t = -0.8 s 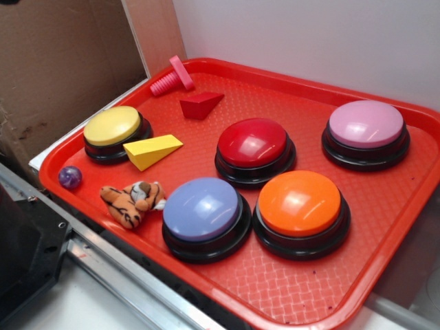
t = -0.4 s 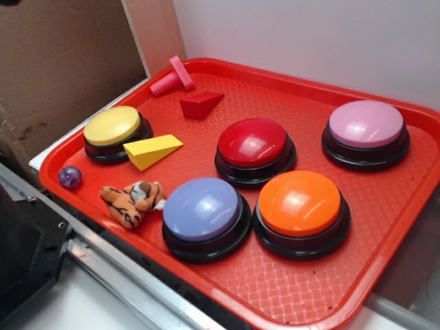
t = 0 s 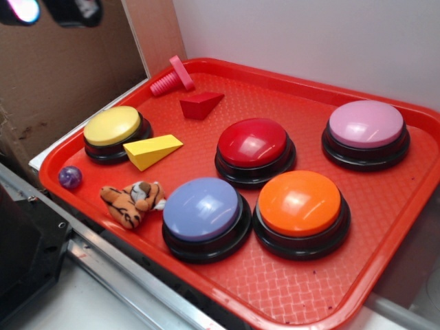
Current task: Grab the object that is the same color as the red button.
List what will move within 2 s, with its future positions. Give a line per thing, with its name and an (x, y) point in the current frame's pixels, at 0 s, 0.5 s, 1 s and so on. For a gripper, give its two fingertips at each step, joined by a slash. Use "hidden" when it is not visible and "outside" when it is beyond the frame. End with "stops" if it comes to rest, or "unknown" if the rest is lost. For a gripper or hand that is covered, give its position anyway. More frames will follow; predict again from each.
robot gripper: (21, 19)/(78, 22) (91, 53)/(147, 56) (162, 87)/(217, 90) (176, 101)/(224, 106) (175, 95)/(219, 100)

